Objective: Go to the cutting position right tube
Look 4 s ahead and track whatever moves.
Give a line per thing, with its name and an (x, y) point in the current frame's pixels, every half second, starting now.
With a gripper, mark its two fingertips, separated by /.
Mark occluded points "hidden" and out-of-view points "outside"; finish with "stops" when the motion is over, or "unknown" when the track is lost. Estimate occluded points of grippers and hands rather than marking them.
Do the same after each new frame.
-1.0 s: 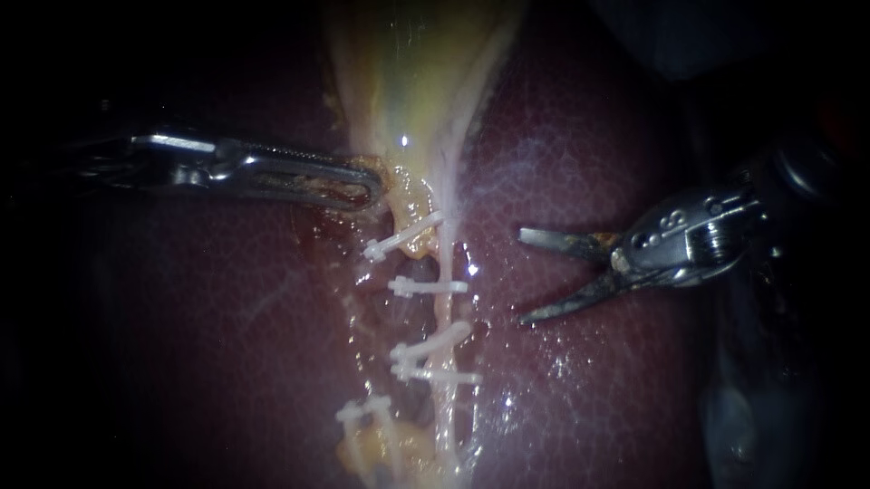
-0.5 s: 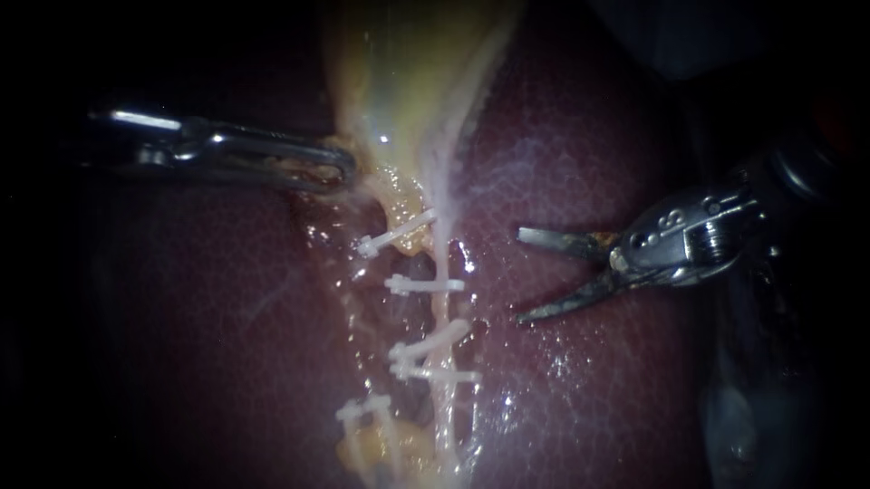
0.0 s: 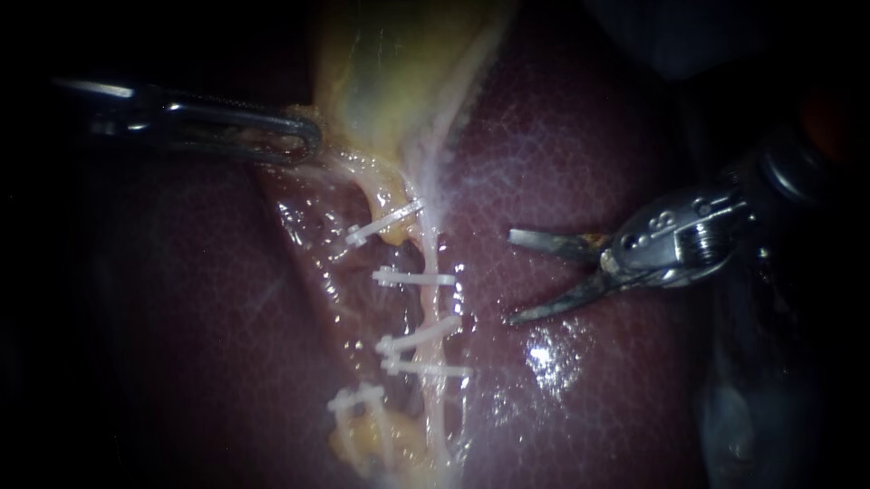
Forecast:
pale tube with white clips: (432, 326) (433, 326) (434, 327) (431, 327) (420, 326) (408, 325) (412, 323) (428, 329) (422, 324)
right gripper: (510, 236)/(506, 321) (479, 256)/(471, 328) (467, 280)/(453, 336) (441, 289)/(431, 332) (404, 293)/(399, 326) (367, 297)/(367, 321) (352, 281)/(352, 303) (343, 312)/(368, 336) (334, 300)/(366, 339)

